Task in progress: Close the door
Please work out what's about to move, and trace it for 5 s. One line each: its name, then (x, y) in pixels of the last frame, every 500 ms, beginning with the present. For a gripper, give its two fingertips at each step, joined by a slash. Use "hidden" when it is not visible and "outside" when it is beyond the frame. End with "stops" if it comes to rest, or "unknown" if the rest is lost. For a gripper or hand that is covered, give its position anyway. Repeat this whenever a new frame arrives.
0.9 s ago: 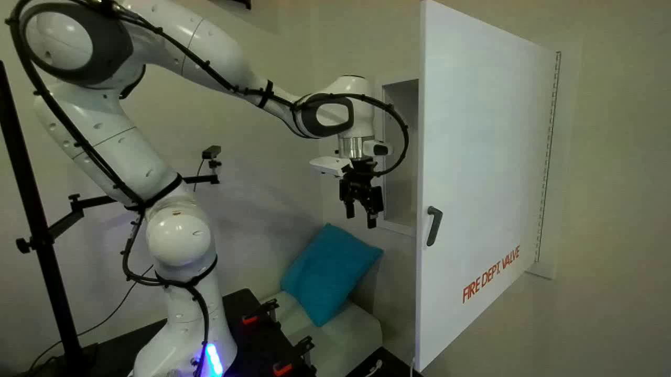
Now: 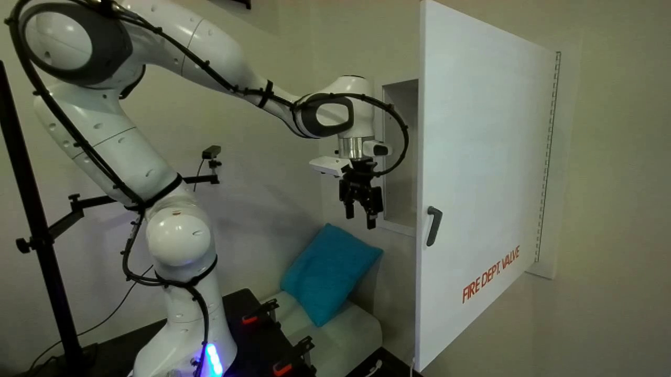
white cabinet door with red lettering: (484, 174) (484, 174) (484, 174) (484, 174) (484, 174) (484, 174) (484, 174) (484, 174) (480, 175) (467, 174) (453, 169)
gripper: (372, 228)/(352, 218) (355, 235)/(338, 222) (346, 241)/(333, 222) (350, 256)/(345, 227) (379, 266)/(381, 225) (430, 260)/(427, 215) (439, 250)/(436, 206) (453, 211)/(452, 192) (434, 188)/(434, 187) (416, 190)/(416, 189) (389, 185)/(389, 185)

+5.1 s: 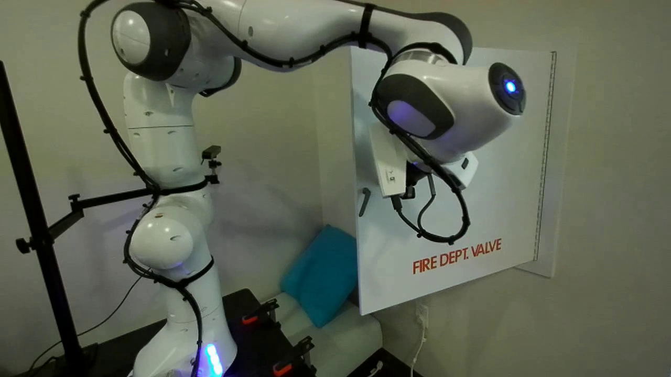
white cabinet door with red lettering: (451, 169) (445, 164) (443, 161) (444, 161) (446, 159) (451, 157) (456, 156) (462, 155) (466, 154) stops
gripper: (386, 185)/(386, 185) (358, 183)/(358, 183) (352, 180)/(352, 179) (355, 173)/(355, 173) (348, 155)/(348, 155) (351, 153)/(351, 152) (367, 146)/(367, 146) (379, 149)/(379, 149) (387, 152)/(387, 152) stops

